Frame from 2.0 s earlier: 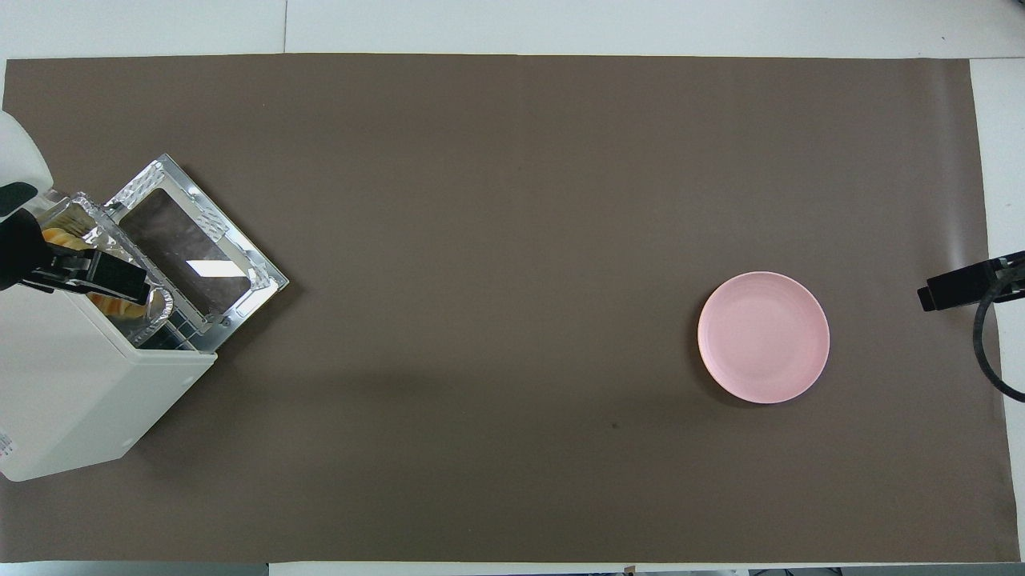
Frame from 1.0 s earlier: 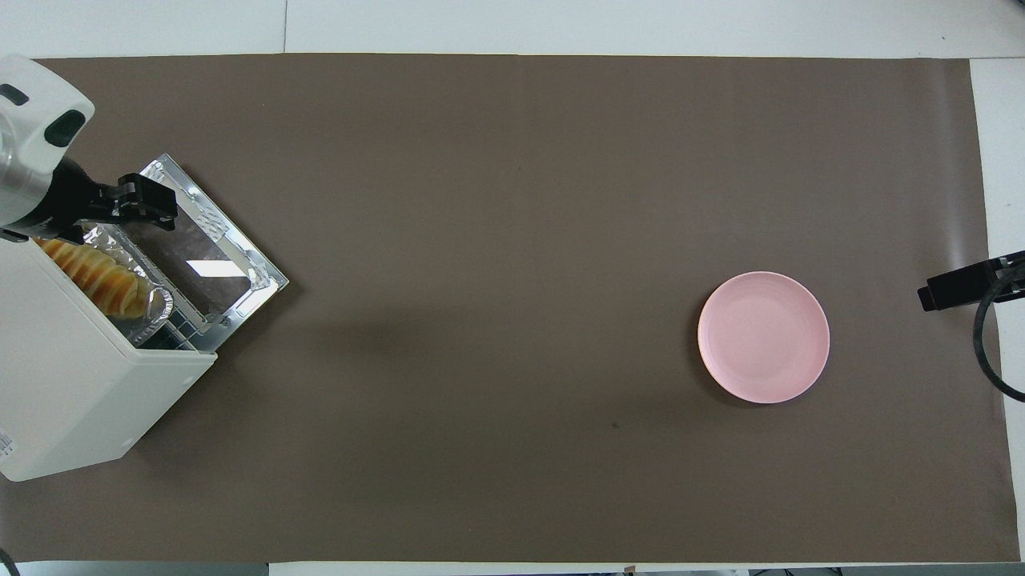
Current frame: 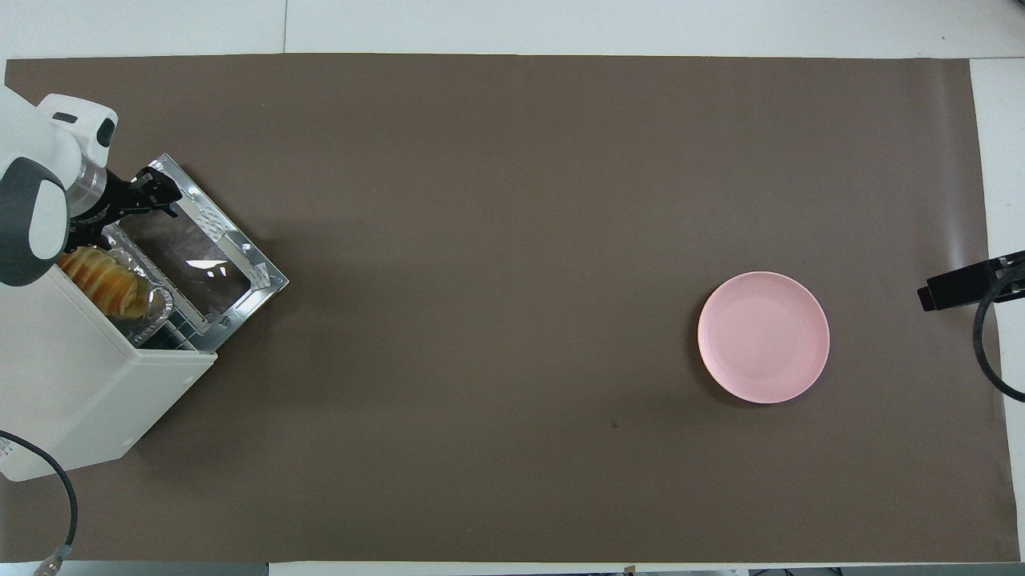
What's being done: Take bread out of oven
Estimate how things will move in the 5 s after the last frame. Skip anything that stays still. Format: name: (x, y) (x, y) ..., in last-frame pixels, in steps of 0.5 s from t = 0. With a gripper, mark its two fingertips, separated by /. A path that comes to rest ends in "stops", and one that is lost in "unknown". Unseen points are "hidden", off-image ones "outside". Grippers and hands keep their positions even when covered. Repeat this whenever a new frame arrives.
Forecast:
aluminium foil tray: (106, 270) (107, 270) (129, 263) (237, 254) (416, 256) (469, 277) (484, 283) stops
golden ridged bread: (93, 272) (94, 272) (121, 256) (235, 237) (413, 238) (465, 261) (481, 267) stops
robot's left gripper: (166, 209)/(105, 239) (175, 223)/(122, 250) (161, 234)/(146, 241) (241, 202)/(240, 202) (486, 254)/(485, 254) (522, 267)/(518, 267) (522, 250)/(470, 256) (246, 205)/(163, 222) (106, 285)/(20, 293) (147, 301)/(63, 301) (143, 302)/(59, 303)
robot's right gripper: (1019, 281)/(929, 299) (1019, 281)/(929, 299) (1019, 281)/(929, 299) (1019, 281)/(929, 299) (1019, 281)/(929, 299) (1019, 281)/(929, 299) (1019, 281)/(929, 299) (1019, 283)/(928, 302) (991, 279)/(903, 299) (767, 265)/(691, 271) (602, 288)/(539, 278)

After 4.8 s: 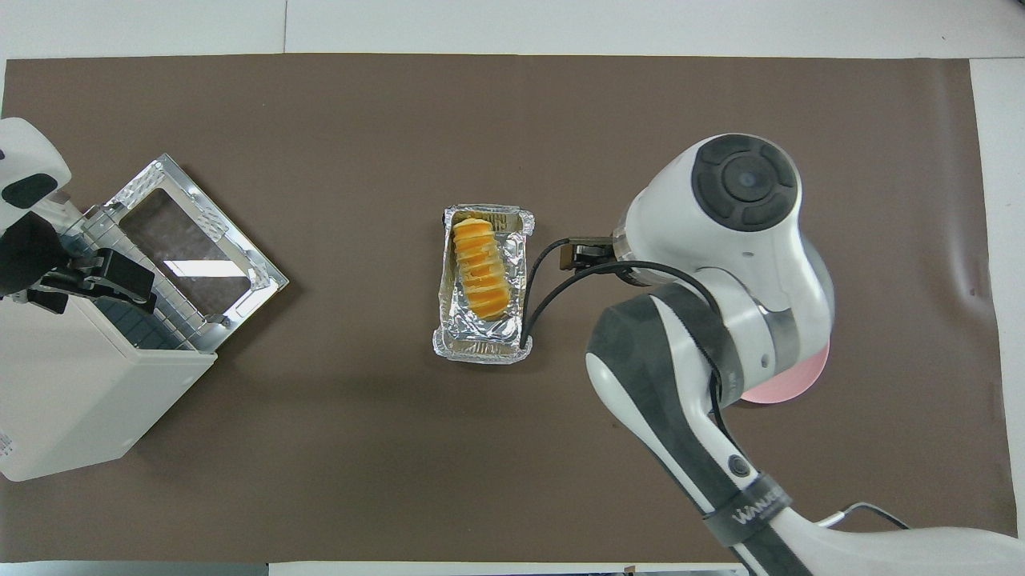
aluminium foil tray: (484, 283) (484, 283) (484, 283) (487, 281) (570, 218) (663, 176) (741, 178) stops
golden ridged bread: (481, 267) (481, 267) (481, 267) (485, 266) (568, 205) (657, 166) (729, 166) stops
robot's right gripper: (649, 272)/(582, 267) (549, 289)/(492, 277) (558, 281)/(507, 269) (530, 276)/(524, 275) (563, 232)/(562, 232) (733, 164)/(732, 164) (764, 173)/(763, 173) (776, 167)/(755, 169) (784, 159)/(725, 167) (766, 164)/(710, 171) (754, 165)/(707, 171)

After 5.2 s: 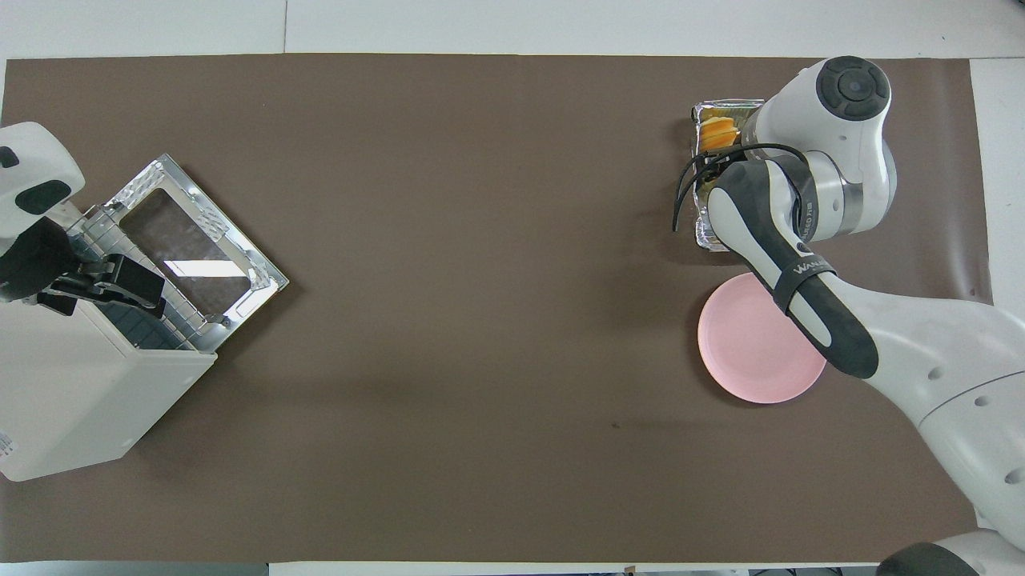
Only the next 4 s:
golden ridged bread: (725, 165) (737, 165) (765, 188) (772, 270) (757, 318) (751, 326) stops
robot's right gripper: (749, 169)/(708, 174) (746, 170)/(735, 171) (780, 181)/(771, 182) (778, 282)/(769, 283) (757, 325)/(750, 325) (761, 331)/(738, 332) (822, 313)/(755, 316) (950, 272)/(868, 289) (1020, 266)/(929, 288)

